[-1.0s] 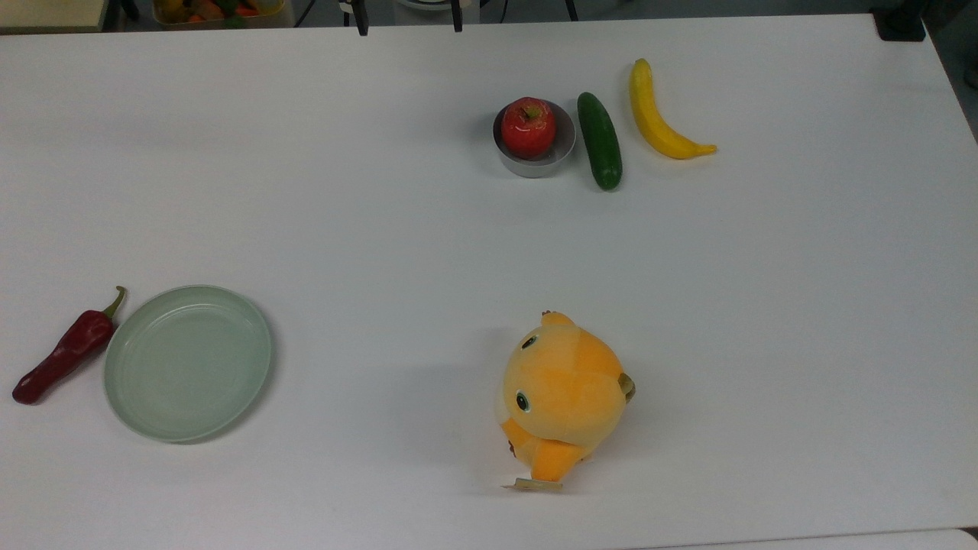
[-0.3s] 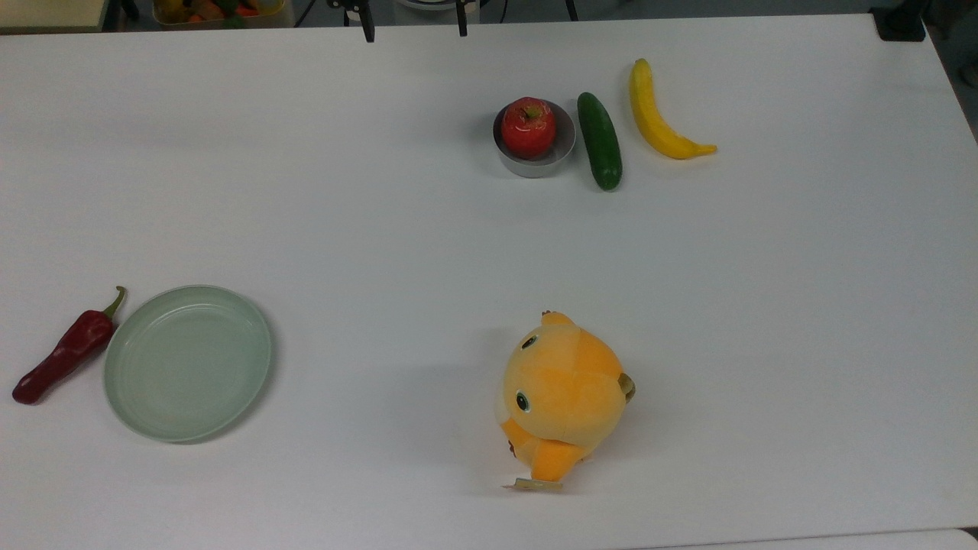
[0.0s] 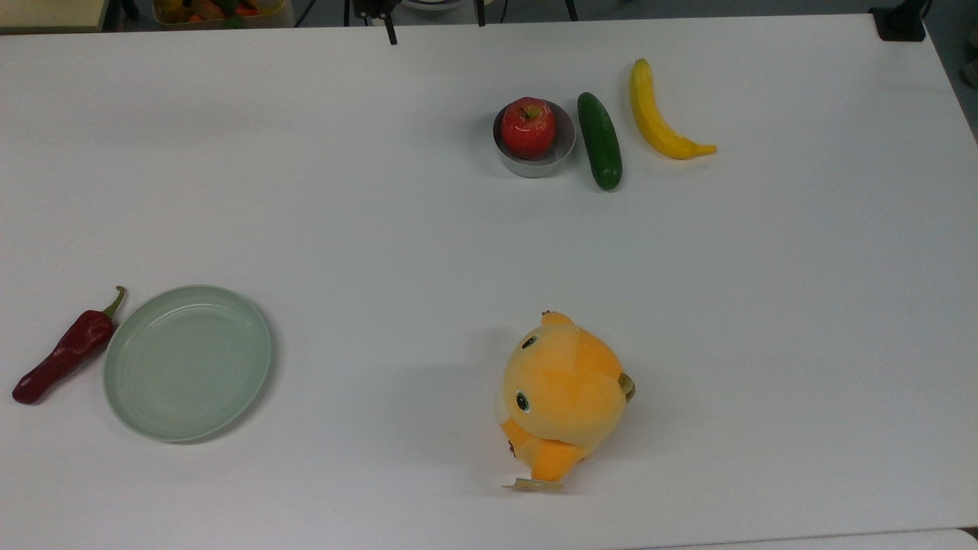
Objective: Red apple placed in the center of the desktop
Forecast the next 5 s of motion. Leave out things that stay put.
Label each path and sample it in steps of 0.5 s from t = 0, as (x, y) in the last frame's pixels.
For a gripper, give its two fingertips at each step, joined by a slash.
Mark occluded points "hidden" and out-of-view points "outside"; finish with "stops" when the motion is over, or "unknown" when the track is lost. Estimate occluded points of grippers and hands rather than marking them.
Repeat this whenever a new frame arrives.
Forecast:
red apple: (529, 127) (529, 127) (529, 127) (529, 127) (529, 127) (527, 128) (526, 128) (522, 103) (499, 66) (456, 42) (364, 71)
gripper: (396, 51)/(471, 28) (459, 54)/(519, 17) (489, 61)/(541, 23) (505, 97)/(552, 61) (510, 129)/(555, 95) (512, 145)/(554, 112) (514, 144)/(549, 117) (510, 130)/(546, 103) (474, 63)/(522, 37) (428, 44)/(482, 19) (337, 92)/(392, 70)

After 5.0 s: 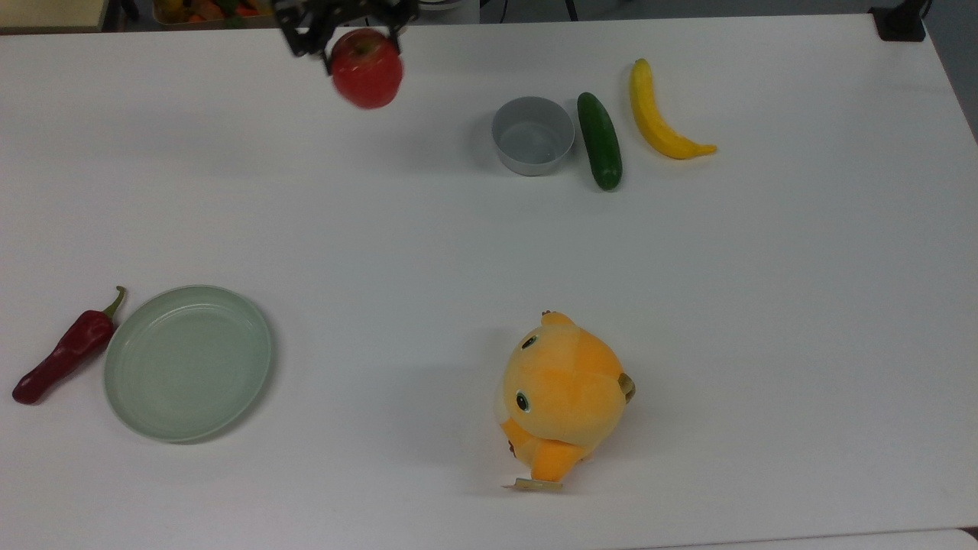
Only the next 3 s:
red apple: (365, 69) (326, 149) (324, 193) stops
gripper: (340, 89)/(395, 66) (301, 176)/(354, 160) (317, 213)/(366, 198) (317, 218)/(370, 202) (302, 213)/(366, 199) (299, 121)/(376, 119) (366, 33)/(446, 29)

